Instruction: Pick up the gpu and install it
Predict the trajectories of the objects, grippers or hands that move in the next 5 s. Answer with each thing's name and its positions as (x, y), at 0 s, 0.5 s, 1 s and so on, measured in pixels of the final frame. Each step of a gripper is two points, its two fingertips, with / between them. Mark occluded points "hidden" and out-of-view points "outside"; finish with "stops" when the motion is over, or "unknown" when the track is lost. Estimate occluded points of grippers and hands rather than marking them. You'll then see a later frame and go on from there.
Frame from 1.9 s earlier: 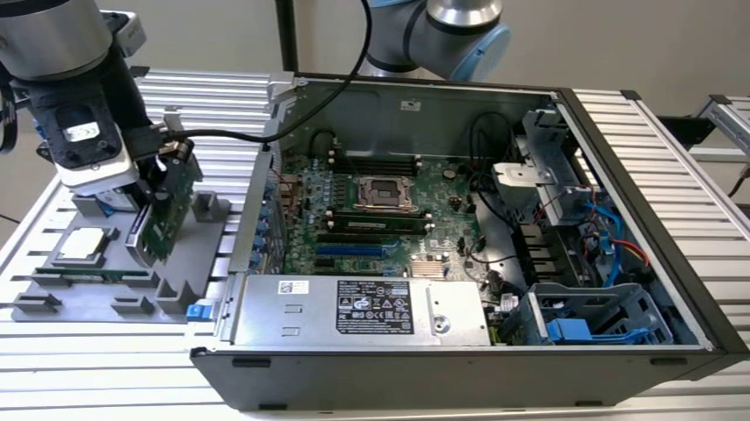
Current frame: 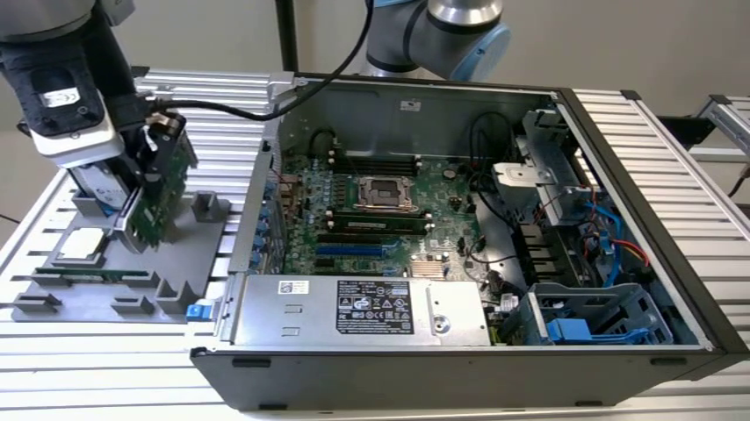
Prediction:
green graphics card: (154, 193) (151, 188) (149, 183) (147, 179) (145, 174) (143, 169) (140, 165) (138, 161) stops
gripper: (143, 191)/(143, 191) (140, 185)/(140, 185) (137, 181)/(137, 181) (135, 176)/(135, 176) (132, 171)/(132, 171) (130, 166)/(130, 166) (127, 161)/(127, 161) (125, 157)/(125, 157) stops

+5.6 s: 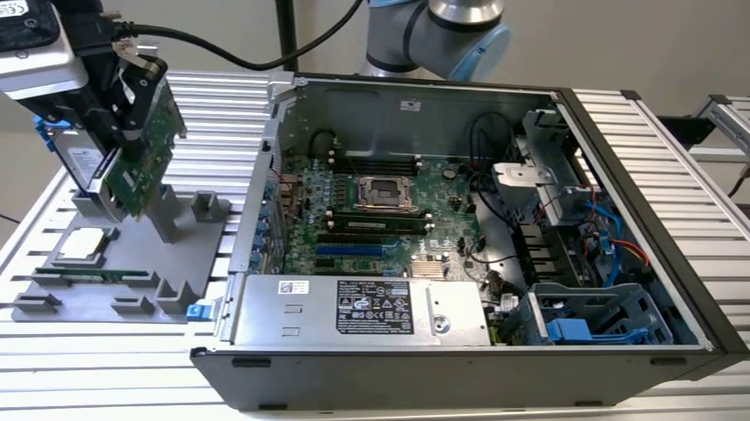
green graphics card: (135, 156) (132, 150) (128, 144) (125, 138) (122, 132) (120, 129) (118, 126) (118, 125) (116, 123) (113, 117) (110, 111)
gripper: (123, 152)/(123, 152) (120, 147)/(120, 147) (115, 138)/(115, 138) (113, 132)/(113, 132) (110, 127)/(110, 127) (108, 123)/(108, 123) (106, 120)/(106, 120) (106, 119)/(106, 119) (104, 116)/(104, 116) (101, 110)/(101, 110) (97, 103)/(97, 103)

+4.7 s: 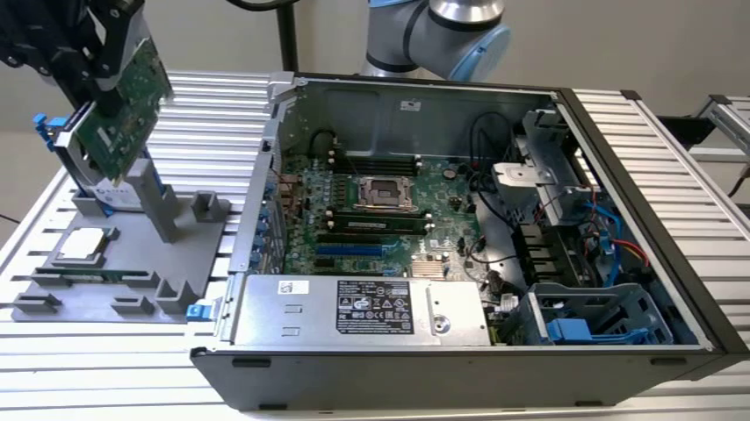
green graphics card: (111, 115) (108, 109) (105, 104) (103, 99) (100, 93) (102, 91) (107, 91) (112, 91) (117, 92) (123, 92) (130, 92)
gripper: (99, 107)/(99, 107) (96, 100)/(96, 100) (92, 93)/(92, 93) (89, 86)/(89, 86) (86, 80)/(86, 80) (85, 79)/(85, 79) (90, 79)/(90, 79) (100, 79)/(100, 79) (103, 79)/(103, 79) (109, 79)/(109, 79) (119, 80)/(119, 80)

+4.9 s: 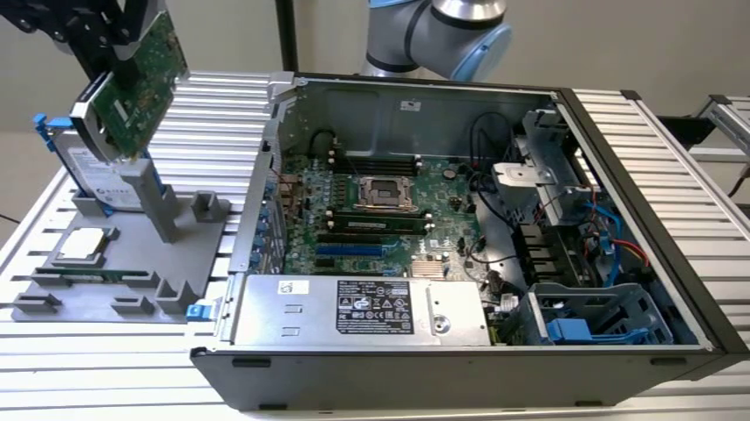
green graphics card: (128, 92) (139, 92) (150, 93) (162, 94) (172, 94) (182, 95) (193, 96) (203, 97) (213, 97) (221, 97) (227, 98)
gripper: (117, 80)/(117, 80) (129, 80)/(129, 80) (141, 81)/(141, 81) (153, 81)/(153, 81) (164, 81)/(164, 81) (175, 82)/(175, 82) (186, 82)/(186, 82) (196, 83)/(196, 83) (206, 83)/(206, 83) (215, 83)/(215, 83) (222, 84)/(222, 84)

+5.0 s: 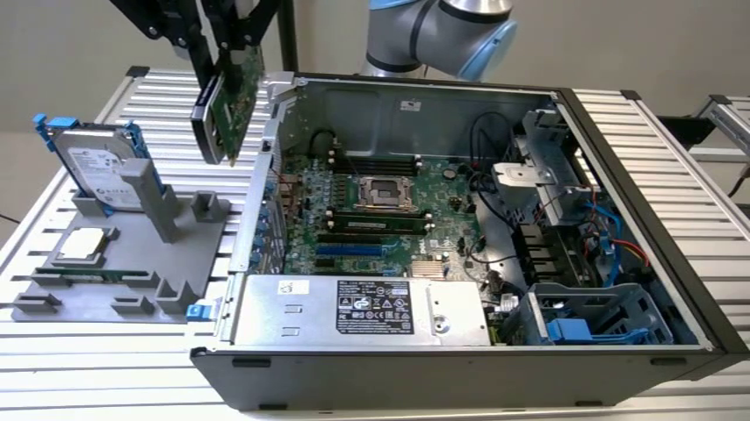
green graphics card: (227, 98) (232, 98) (234, 98) (235, 98) (237, 99) (242, 99) (248, 100) (256, 100) (263, 100) (274, 101) (283, 102)
gripper: (222, 84)/(222, 84) (228, 84)/(228, 84) (230, 84)/(230, 84) (230, 84)/(230, 84) (231, 84)/(231, 84) (236, 84)/(236, 84) (244, 85)/(244, 85) (253, 85)/(253, 85) (262, 85)/(262, 85) (272, 86)/(272, 86) (282, 86)/(282, 86)

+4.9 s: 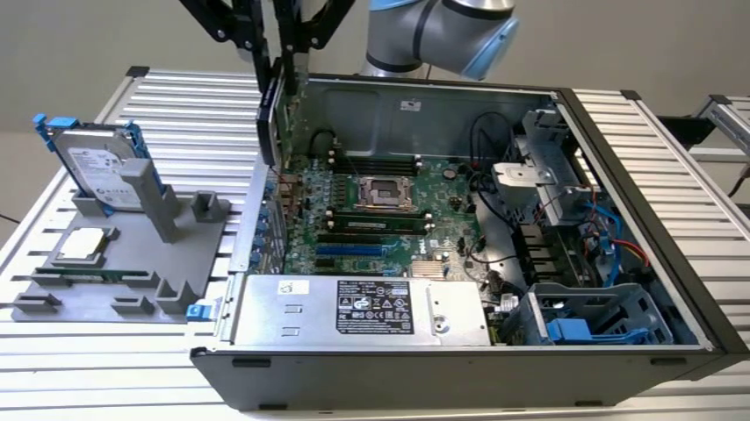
green graphics card: (281, 102) (291, 102) (299, 103) (306, 103) (313, 104) (321, 104) (329, 104) (338, 105) (347, 105) (355, 106) (360, 106)
gripper: (280, 86)/(280, 86) (290, 86)/(290, 86) (299, 87)/(299, 87) (308, 87)/(308, 87) (316, 87)/(316, 87) (323, 88)/(323, 88) (331, 88)/(331, 88) (340, 88)/(340, 88) (348, 89)/(348, 89) (356, 89)/(356, 89) (362, 89)/(362, 89)

